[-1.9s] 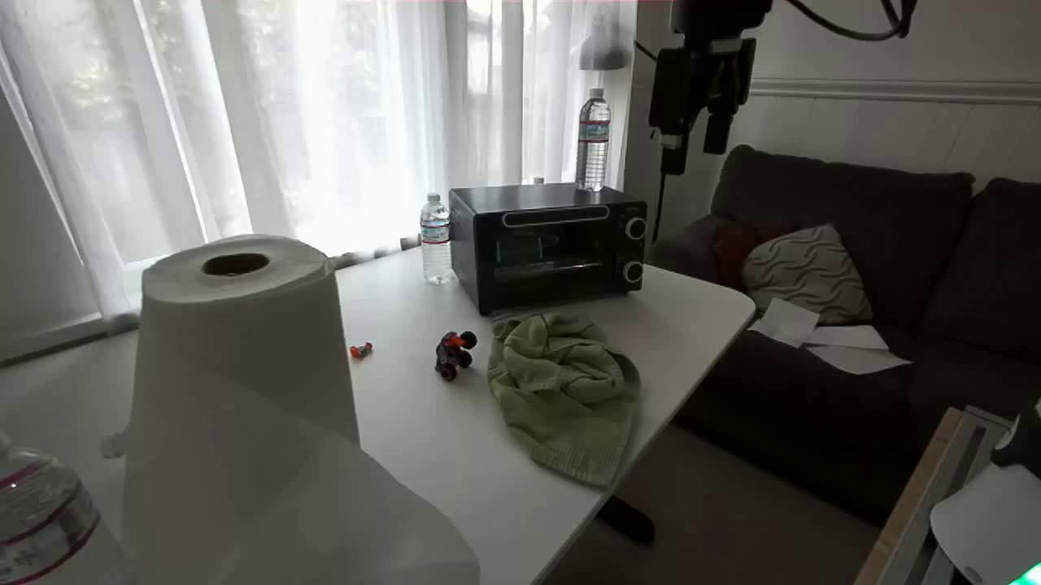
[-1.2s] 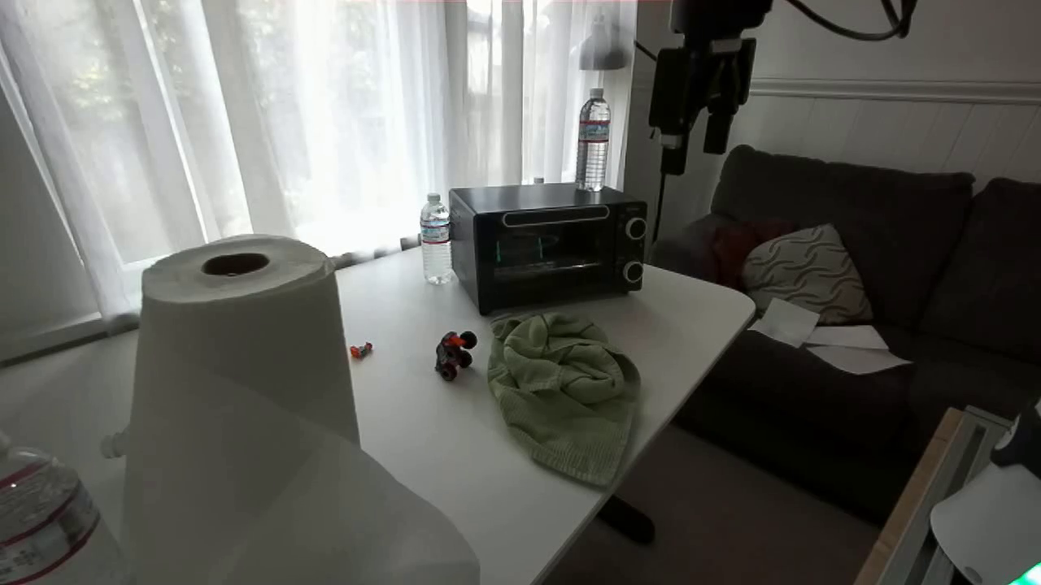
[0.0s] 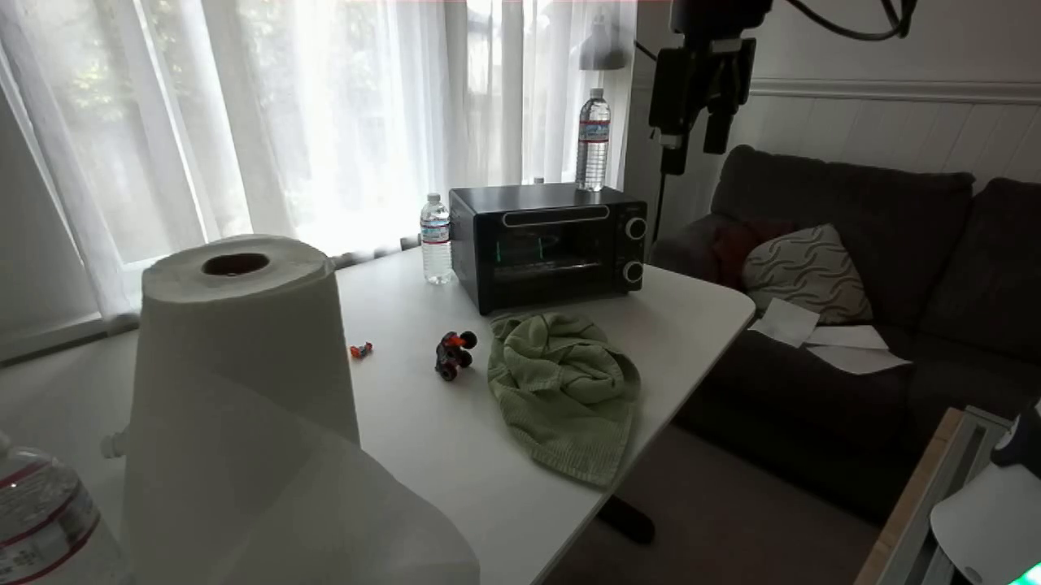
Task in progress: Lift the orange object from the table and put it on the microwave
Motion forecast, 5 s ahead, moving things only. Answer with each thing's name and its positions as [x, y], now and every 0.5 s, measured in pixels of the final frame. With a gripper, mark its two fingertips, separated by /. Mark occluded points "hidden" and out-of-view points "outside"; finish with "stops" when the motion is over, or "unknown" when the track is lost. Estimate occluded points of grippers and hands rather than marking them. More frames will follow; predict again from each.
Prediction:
gripper: [712, 152]/[673, 172] [693, 149]/[655, 170] [593, 154]/[553, 175] [506, 178]/[454, 187] [458, 212]/[390, 211] [440, 215]/[370, 212] [446, 231]/[379, 224] [423, 274]/[364, 266] [395, 307]/[348, 295] [393, 304]/[346, 291] [401, 321]/[358, 308]

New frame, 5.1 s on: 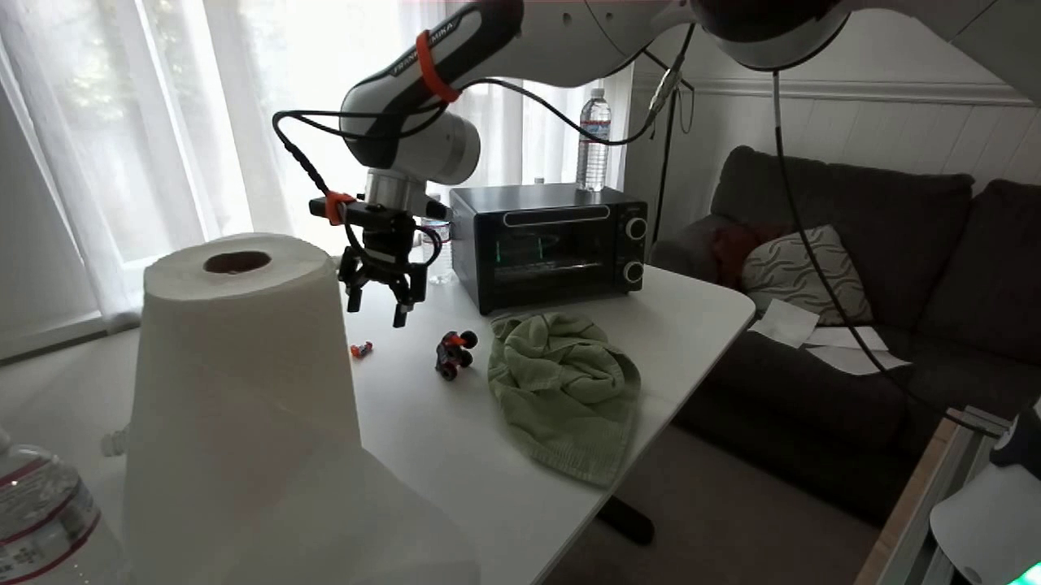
small orange toy: [361, 349] [361, 349] [361, 349] [361, 349] [361, 348] [354, 323] [348, 298] [371, 255] [416, 200] [484, 172] [545, 182]
gripper: [399, 327]/[357, 313] [391, 340]/[354, 323] [378, 347]/[344, 329] [366, 354]/[344, 342] [362, 355]/[346, 345] [356, 349]/[347, 343] [347, 319]/[339, 313] [357, 248]/[350, 242] [411, 199]/[404, 196] [482, 176]/[475, 173] [555, 187]/[548, 184]

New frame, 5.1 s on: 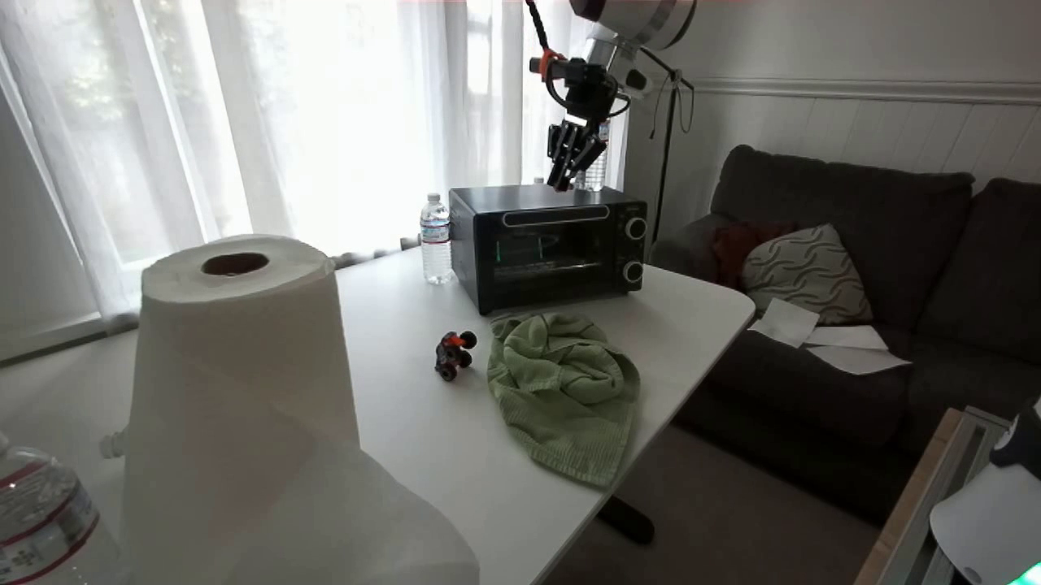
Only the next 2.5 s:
small orange toy: [561, 185] [558, 190] [557, 189] [551, 197] stops
gripper: [561, 191]/[554, 187] [558, 195]/[551, 190] [556, 194]/[549, 189] [557, 195]/[539, 182] [547, 189]/[510, 169] [527, 179]/[475, 166]

